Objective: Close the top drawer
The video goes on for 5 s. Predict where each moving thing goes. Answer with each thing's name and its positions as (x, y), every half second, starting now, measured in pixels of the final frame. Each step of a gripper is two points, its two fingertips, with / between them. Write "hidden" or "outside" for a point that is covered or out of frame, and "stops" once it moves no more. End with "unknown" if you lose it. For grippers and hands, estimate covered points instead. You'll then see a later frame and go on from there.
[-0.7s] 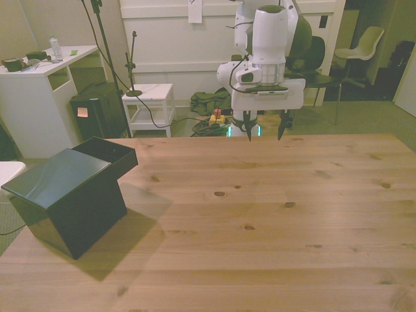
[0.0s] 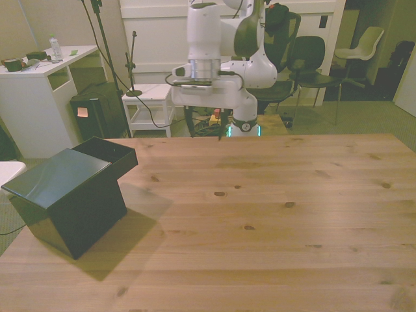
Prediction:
black top drawer: (101, 162) (101, 162) (101, 162) (101, 163) (101, 163) (99, 164) (93, 167) (87, 171) (82, 174) hidden hidden
gripper: (197, 135)/(221, 138) (146, 136)/(169, 142) (128, 144)/(149, 152) (132, 146)/(146, 151) (132, 149)/(138, 151) (127, 148)/(127, 148) (117, 151)/(117, 151) (109, 154)/(109, 154) (101, 155)/(101, 155) (97, 159)/(97, 159) (99, 161)/(99, 161)

